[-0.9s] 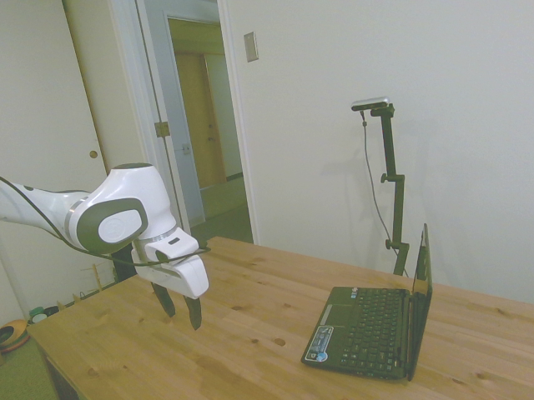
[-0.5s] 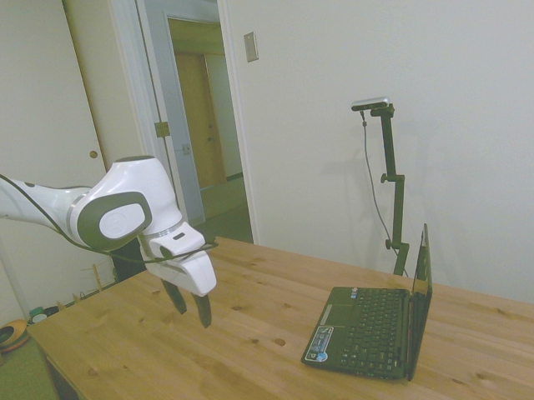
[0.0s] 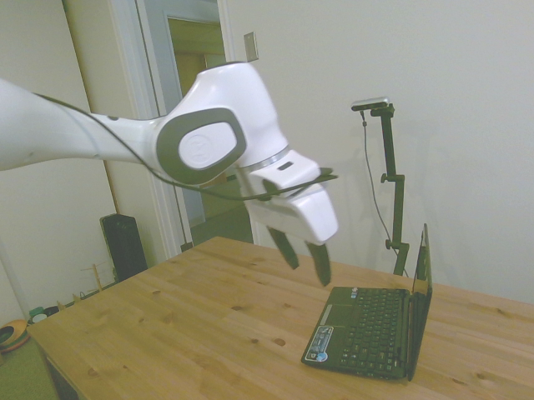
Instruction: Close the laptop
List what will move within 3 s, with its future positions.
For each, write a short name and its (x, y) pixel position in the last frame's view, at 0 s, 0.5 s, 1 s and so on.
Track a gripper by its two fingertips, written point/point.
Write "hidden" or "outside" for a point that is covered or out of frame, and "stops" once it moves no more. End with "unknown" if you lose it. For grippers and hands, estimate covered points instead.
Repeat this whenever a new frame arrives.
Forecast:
black laptop: (373, 323) (373, 323) (373, 323) (373, 323) (373, 323) (368, 323) (361, 328)
gripper: (322, 280)/(294, 265) (422, 253)/(381, 238) (518, 281)/(461, 256) (509, 279)/(459, 257) (485, 284)/(459, 271) (422, 268)/(421, 268) (341, 279)/(341, 279)

